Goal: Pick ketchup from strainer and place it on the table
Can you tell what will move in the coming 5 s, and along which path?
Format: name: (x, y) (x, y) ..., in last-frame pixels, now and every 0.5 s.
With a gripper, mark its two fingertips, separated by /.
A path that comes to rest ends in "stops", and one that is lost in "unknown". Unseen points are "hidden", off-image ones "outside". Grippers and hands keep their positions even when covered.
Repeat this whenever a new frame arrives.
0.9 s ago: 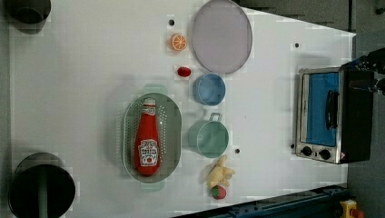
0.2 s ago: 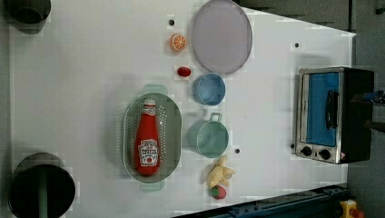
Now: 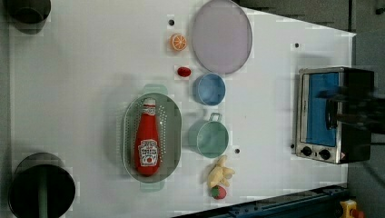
red plush ketchup bottle: (147, 139) (147, 139) (147, 139) (147, 139) (147, 139) (147, 139) (154, 138) (170, 125) (203, 95) (270, 70) (291, 71)
black robot gripper: (316, 95)/(333, 117) (211, 115)/(231, 119) (158, 149)/(169, 161) (146, 148)/(160, 153) (141, 150)/(158, 153) (137, 153)/(156, 152) (141, 151)/(162, 152) (153, 137)/(178, 140) (183, 106)/(210, 113) (253, 75)/(276, 88) (277, 74)/(298, 87)

